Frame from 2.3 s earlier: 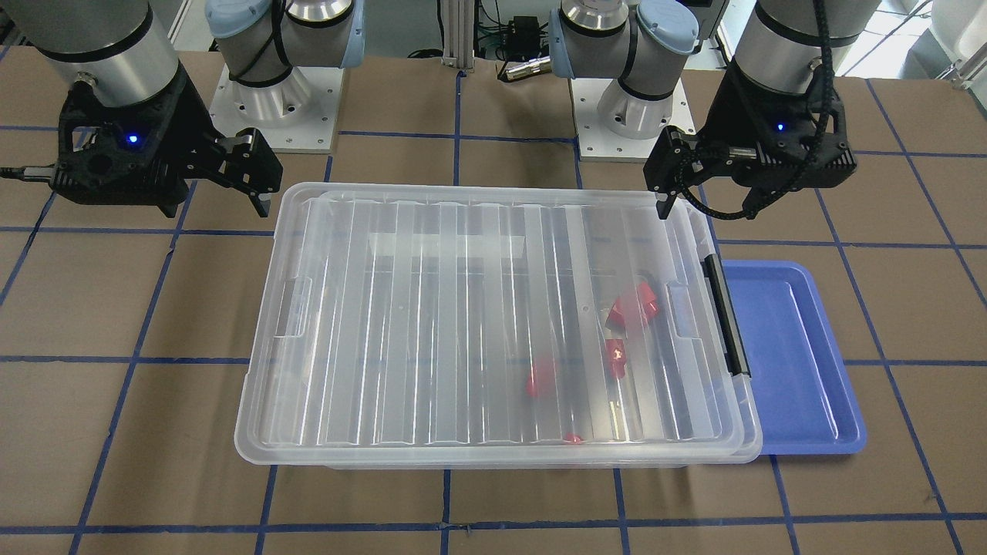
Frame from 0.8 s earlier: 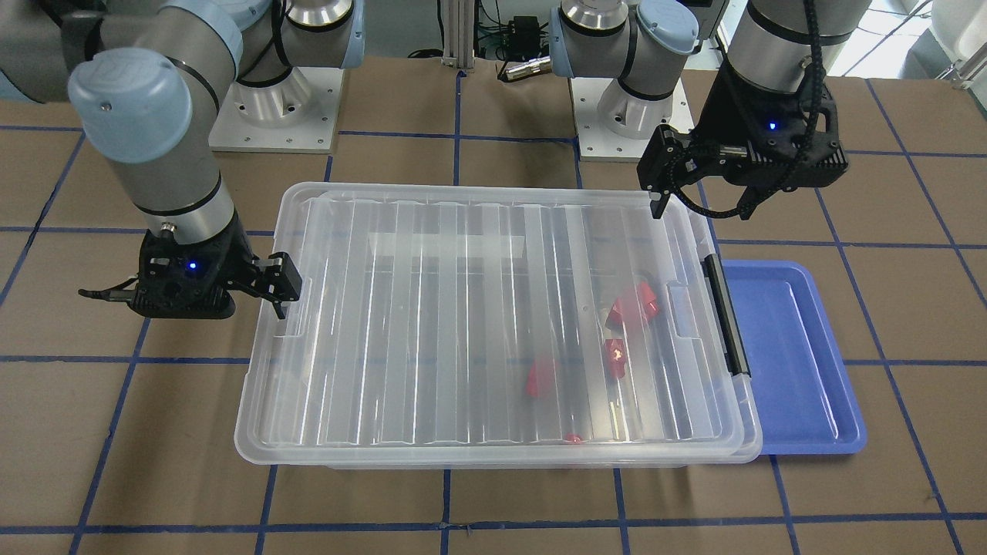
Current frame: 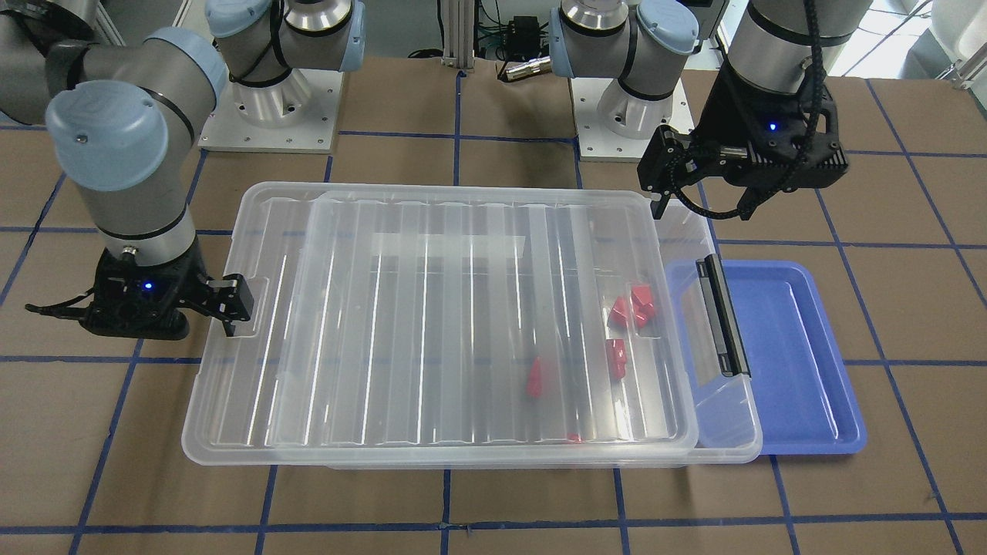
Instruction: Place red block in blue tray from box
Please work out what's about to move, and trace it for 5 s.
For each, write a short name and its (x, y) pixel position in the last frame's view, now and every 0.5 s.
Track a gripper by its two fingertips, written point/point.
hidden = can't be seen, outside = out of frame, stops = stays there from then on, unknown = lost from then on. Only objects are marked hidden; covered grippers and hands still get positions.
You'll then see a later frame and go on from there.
clear plastic box lid: (443, 321) (368, 319) (352, 318) (345, 317) stops
robot's left gripper: (736, 216)/(657, 215) (736, 216)/(657, 215) (735, 216)/(656, 215) (735, 217)/(656, 217) (730, 220)/(653, 220) (694, 285)/(626, 284) (669, 302)/(610, 310) (657, 328)/(601, 337) (649, 336)/(596, 345) (642, 340)/(590, 348) (632, 345)/(593, 351)
robot's right gripper: (226, 329)/(150, 325) (145, 329)/(68, 318) (122, 322)/(47, 308) (117, 312)/(37, 299) (239, 266)/(148, 261) (296, 226)/(219, 215) stops

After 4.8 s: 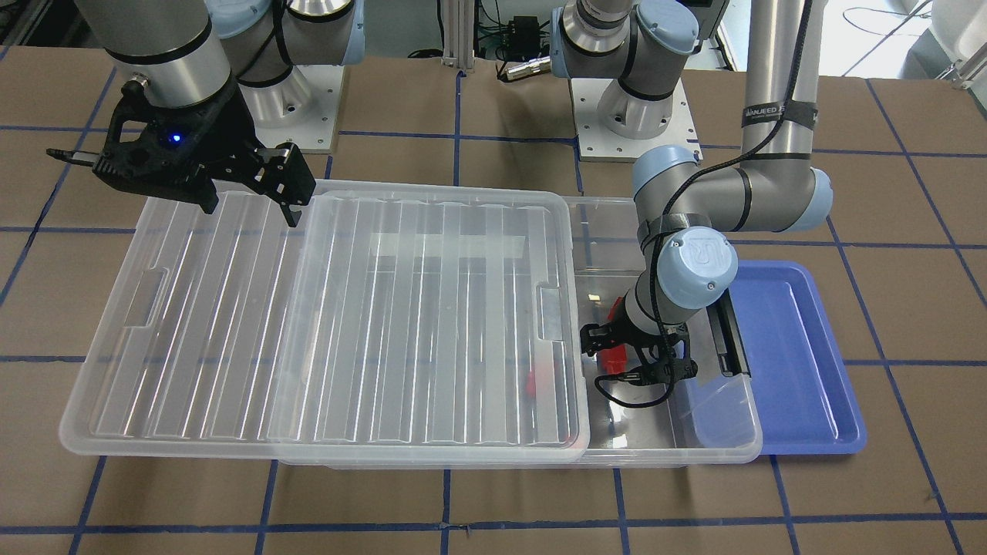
clear plastic box lid: (342, 316) (342, 316) (342, 316) (342, 316) (342, 316) (342, 316) (358, 317) (403, 319) (447, 321) (460, 322) (469, 322)
red block: (614, 358) (632, 353) (651, 348) (724, 335) (759, 337) (755, 350) (753, 359) stops
robot's left gripper: (638, 343)/(590, 351) (622, 348)/(603, 351) (645, 344)/(624, 347) (712, 312)/(688, 315) (801, 322)/(780, 320) (778, 346)/(760, 344) (814, 344)/(769, 339) (830, 291)/(754, 283) (711, 225)/(630, 221) (737, 218)/(657, 218) (718, 212)/(644, 210)
robot's right gripper: (293, 220)/(217, 207) (295, 218)/(219, 206) (292, 219)/(216, 207) (215, 233)/(138, 219) (93, 229)/(18, 217) (74, 265)/outside (99, 285)/(29, 284) (146, 294)/(76, 295) (217, 301)/(147, 302) (229, 304)/(156, 304) (227, 241)/(143, 234)

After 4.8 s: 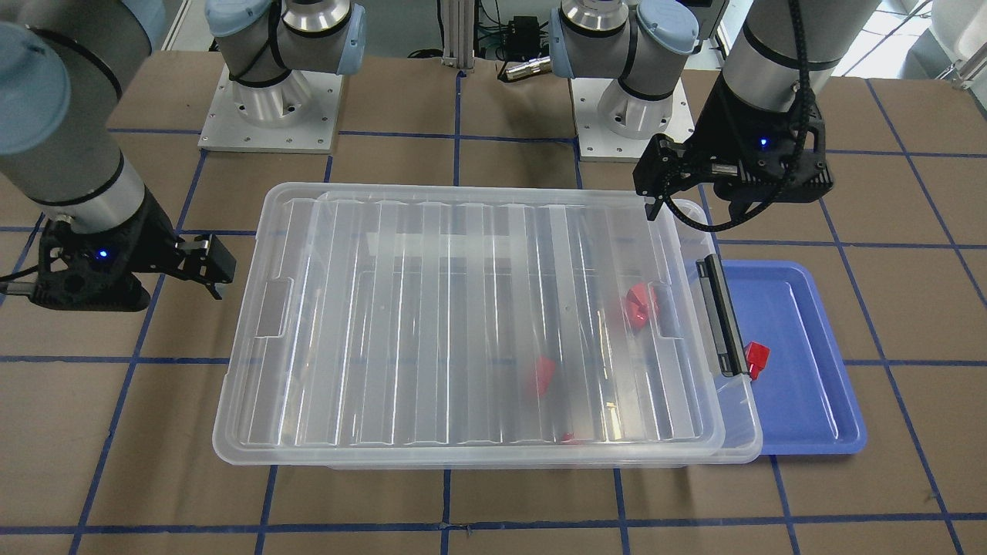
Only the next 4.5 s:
robot's right gripper: (216, 274)/(135, 270) (262, 216)/(176, 210) (275, 215)/(193, 210) (273, 216)/(190, 210) (273, 216)/(189, 210) (271, 215)/(187, 209) (273, 215)/(189, 209) stops

